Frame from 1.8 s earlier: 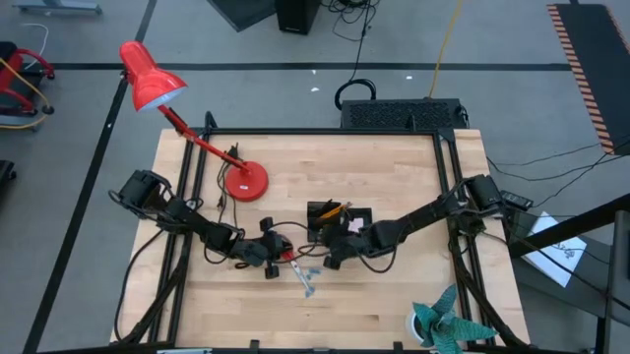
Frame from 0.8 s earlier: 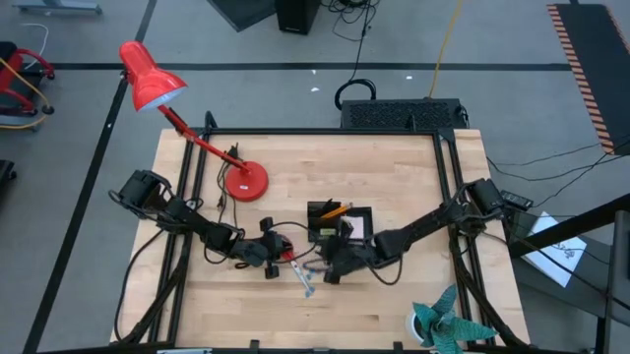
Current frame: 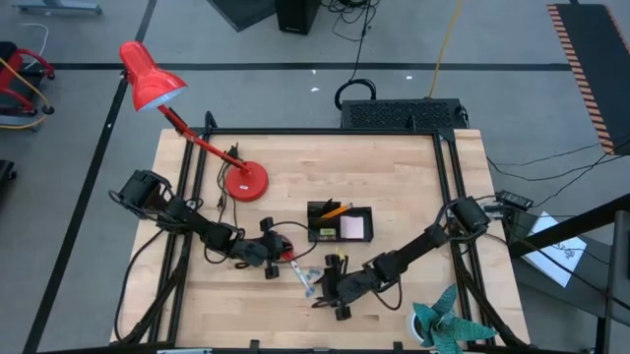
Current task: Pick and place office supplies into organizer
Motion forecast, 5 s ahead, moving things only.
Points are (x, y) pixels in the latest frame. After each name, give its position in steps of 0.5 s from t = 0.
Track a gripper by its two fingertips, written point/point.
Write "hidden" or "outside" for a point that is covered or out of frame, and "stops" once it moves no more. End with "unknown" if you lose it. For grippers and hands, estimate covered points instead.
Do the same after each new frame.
small blue clip: (309, 292) (309, 292) hidden hidden hidden hidden (324, 280) stops
robot's right gripper: (316, 297)/(314, 284) (316, 294)/(312, 282) (317, 295)/(312, 285) (316, 294)/(312, 286) (318, 292)/(315, 286) (317, 292)/(316, 289) (312, 284)/(311, 281) (313, 251)/(313, 248) (316, 238)/(316, 235) (316, 238)/(317, 231) (314, 254)/(314, 247)

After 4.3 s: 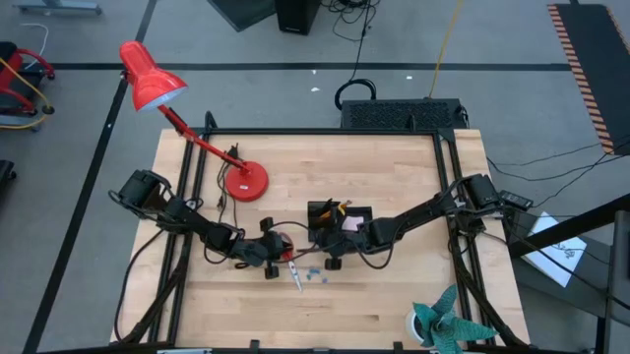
robot's right gripper: (316, 238)/(317, 232) (313, 243)/(314, 235) (321, 280)/(322, 273) (323, 281)/(327, 273) (322, 281)/(327, 271) (324, 285)/(328, 275) (319, 289)/(324, 280) (330, 291)/(332, 280) stops

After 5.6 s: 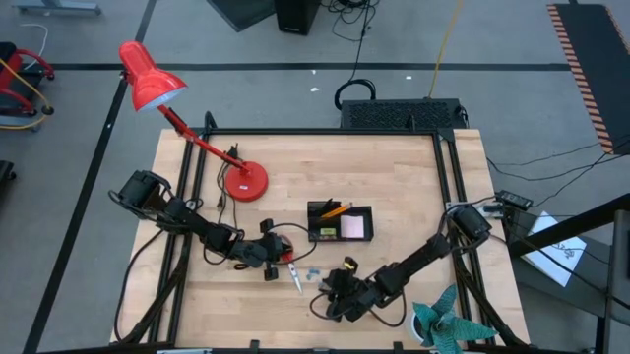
small blue clip: (323, 286) hidden hidden (319, 266) (319, 266) hidden hidden hidden hidden hidden hidden
blue push pin: (316, 271) (317, 270) (318, 265) (319, 253) (319, 253) (319, 253) hidden hidden hidden hidden hidden
light blue push pin: (311, 270) (311, 270) (309, 267) (299, 254) stops
robot's right gripper: (333, 278)/(336, 271) (333, 270)/(335, 265) (335, 268)/(336, 264) (333, 265)/(333, 265) (328, 277)/(327, 272) (323, 276)/(320, 265) (320, 270)/(317, 260) (319, 268)/(316, 258) (320, 268)/(319, 263) (320, 266)/(319, 263) (315, 253)/(315, 250)

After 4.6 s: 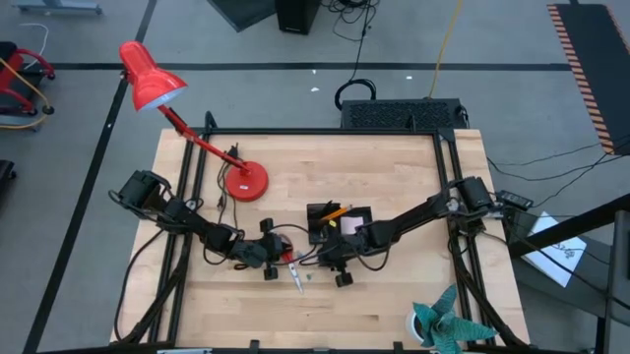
red-handled scissors: (289, 263) (289, 263) (289, 263) (287, 265) (280, 271) stops
robot's left gripper: (292, 247)/(292, 250) (292, 247)/(292, 250) (292, 247)/(292, 250) (291, 248)/(292, 251) (291, 253)/(291, 256) (299, 271)/(299, 274) (301, 270)/(302, 275) (306, 269)/(312, 285) (308, 271)/(311, 286) (293, 249)/(295, 264) (301, 256)/(294, 270)
robot's right gripper: (319, 265)/(318, 262) (315, 248)/(315, 244) (317, 237)/(317, 231) (316, 242)/(316, 234) (338, 259)/(338, 259) (364, 234)/(364, 234) stops

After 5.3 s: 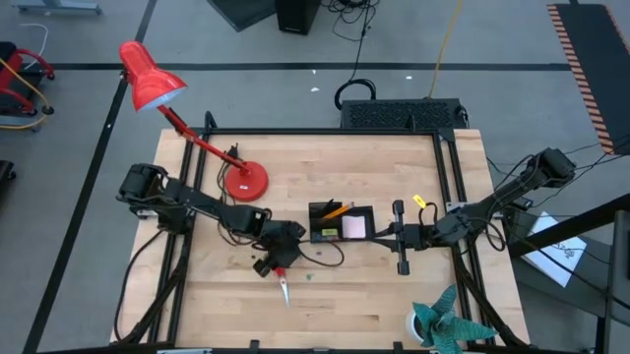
robot's left gripper: (301, 255)/(290, 266) (305, 251)/(294, 260) (307, 252)/(296, 260) (302, 254)/(298, 258) (303, 255)/(300, 257) (307, 252)/(304, 255) (325, 239)/(323, 243) (327, 229)/(326, 232) (326, 223)/(324, 230) (318, 219)/(316, 227) (266, 239)/(266, 240)

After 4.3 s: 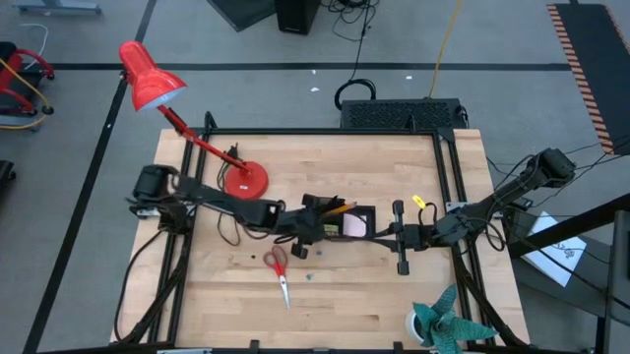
robot's left gripper: (327, 222)/(324, 232) (285, 231)/(285, 233) (251, 222)/(251, 223) (252, 226)/(252, 228) stops
robot's right gripper: (366, 239)/(366, 239) (366, 240)/(366, 240) (369, 243)/(369, 243) (359, 242)/(359, 241) (325, 265)/(323, 255) (312, 281)/(308, 271) (311, 284)/(306, 271) (309, 283)/(304, 271) (311, 280)/(307, 270) (322, 282)/(316, 272) (326, 282)/(322, 272)

